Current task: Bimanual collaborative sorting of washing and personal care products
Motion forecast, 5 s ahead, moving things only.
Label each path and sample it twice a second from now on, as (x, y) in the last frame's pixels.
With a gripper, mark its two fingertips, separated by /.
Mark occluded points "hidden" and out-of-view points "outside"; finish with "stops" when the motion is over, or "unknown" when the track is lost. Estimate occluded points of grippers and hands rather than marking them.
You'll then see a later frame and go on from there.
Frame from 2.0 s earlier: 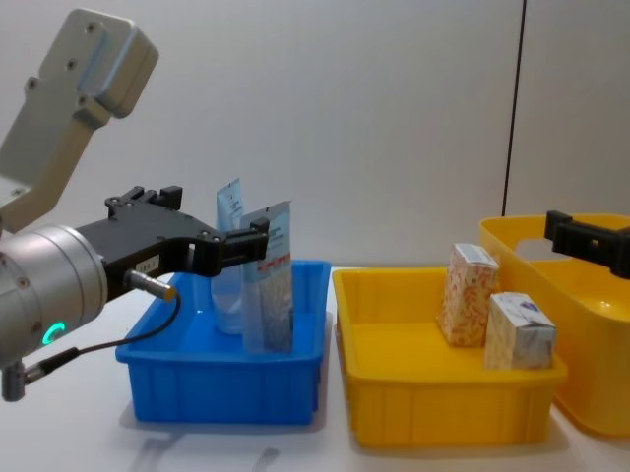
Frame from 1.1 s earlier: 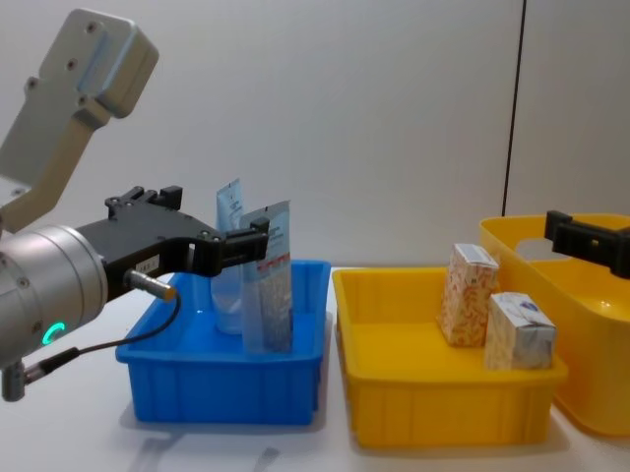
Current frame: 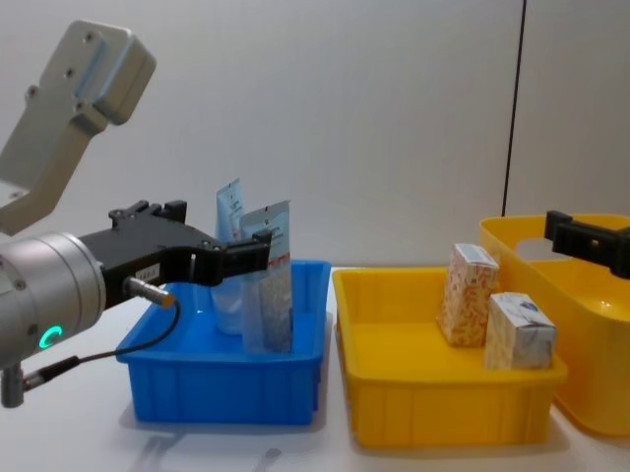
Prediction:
light blue cleanser tube: (267, 279) (267, 279) (267, 279) (267, 279) (267, 279) (268, 279) (271, 278) (272, 277) (263, 248) (253, 168) (293, 122)
left gripper: (179, 212)/(267, 249) (190, 252)/(271, 275) (188, 259)/(262, 271) (214, 258)/(282, 264) (235, 256)/(299, 259) (247, 254)/(306, 256) (262, 253)/(298, 254) (276, 250)/(292, 251) (269, 216)/(282, 217) (259, 135)/(273, 134) (299, 87)/(312, 85)

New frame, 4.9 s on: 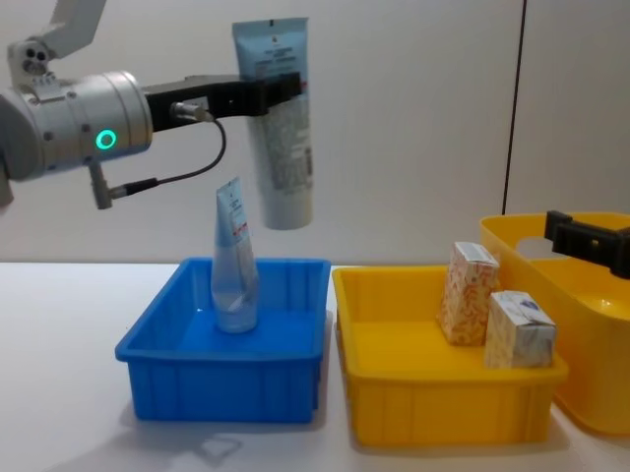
light blue cleanser tube: (279, 121) (352, 127) (400, 133) (419, 137) (423, 139) (425, 139) (426, 140) (424, 140) (422, 148) (433, 152) (509, 134)
left gripper: (283, 87)/(297, 85) (359, 89)/(373, 86) (409, 93)/(423, 90) (428, 97)/(442, 94) (433, 97)/(447, 94) (434, 97)/(448, 94) (436, 97)/(450, 94) (435, 97)/(449, 94) (430, 99)/(455, 94) (412, 101)/(468, 92) (408, 100)/(472, 91)
right gripper: (550, 229)/(628, 220) (550, 229)/(628, 220) (541, 215)/(625, 206) (517, 193)/(604, 186) (478, 194)/(560, 184) (433, 208)/(509, 194) (388, 222)/(458, 203) (382, 222)/(422, 207) (383, 224)/(413, 211) (401, 223)/(432, 210) (480, 201)/(515, 190)

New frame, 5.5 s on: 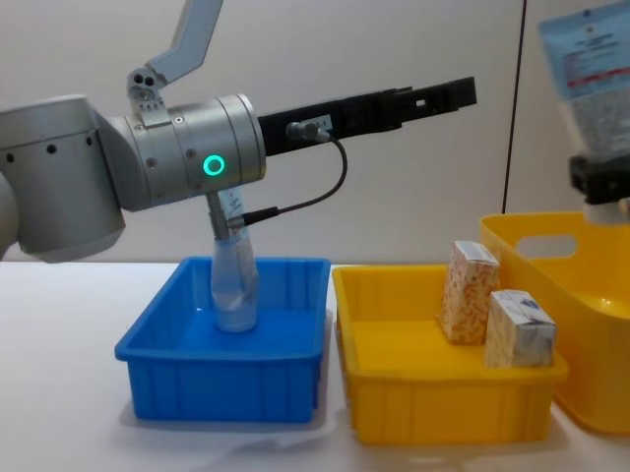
light blue cleanser tube: (601, 110) hidden hidden hidden hidden hidden hidden (612, 310) stops
left gripper: (408, 99)/(474, 90) (408, 99)/(474, 90) (408, 99)/(474, 90) (408, 99)/(474, 90) (408, 99)/(474, 90) (404, 103)/(470, 95) (401, 108)/(467, 101) (397, 112)/(463, 107) (344, 144)/(414, 151) (291, 176)/(366, 195) (237, 199)/(317, 229)
right gripper: (574, 174)/(612, 165) outside outside outside outside outside outside (610, 146)/(628, 143) (587, 177)/(628, 172) (564, 208)/(628, 201) (549, 229)/(628, 220)

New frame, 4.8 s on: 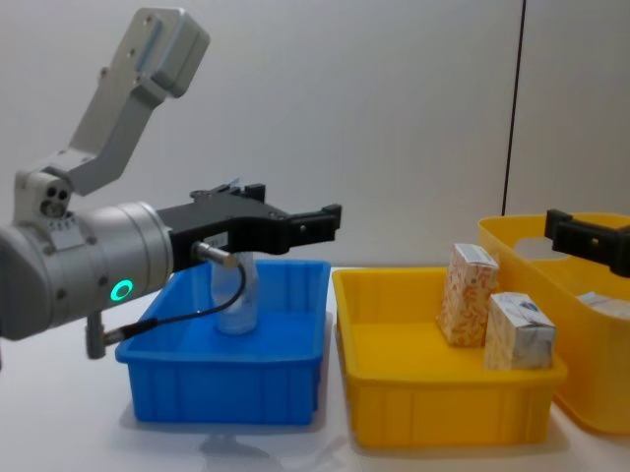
left gripper: (259, 195)/(337, 221) (205, 199)/(289, 234) (179, 198)/(267, 237) stops
right gripper: (550, 227)/(628, 218) (550, 229)/(628, 220) (553, 234)/(628, 225) (553, 266)/(628, 255) (549, 314)/(628, 300) (542, 355)/(626, 337) (520, 362)/(609, 343) (504, 352)/(594, 334) (487, 346)/(577, 329) (465, 345)/(550, 329) (461, 344)/(528, 328)

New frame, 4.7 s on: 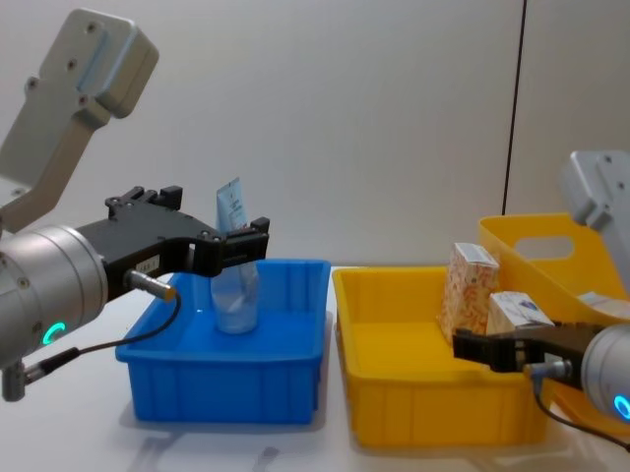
white and pale yellow tissue pack: (519, 346) (499, 346) (494, 344) (482, 307) hidden hidden hidden hidden hidden hidden hidden
right gripper: (458, 344)/(541, 328) (463, 343)/(519, 328) (476, 340)/(507, 326) (470, 297)/(496, 284) outside outside outside outside outside (625, 274)/(628, 272) (620, 255)/(628, 252)

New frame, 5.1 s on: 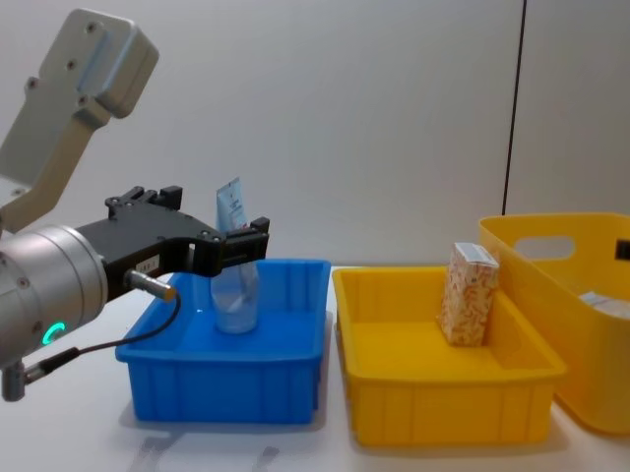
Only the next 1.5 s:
right gripper: (618, 250)/(628, 247) (622, 171)/(628, 169) (626, 100)/(628, 98) (619, 113)/(628, 110)

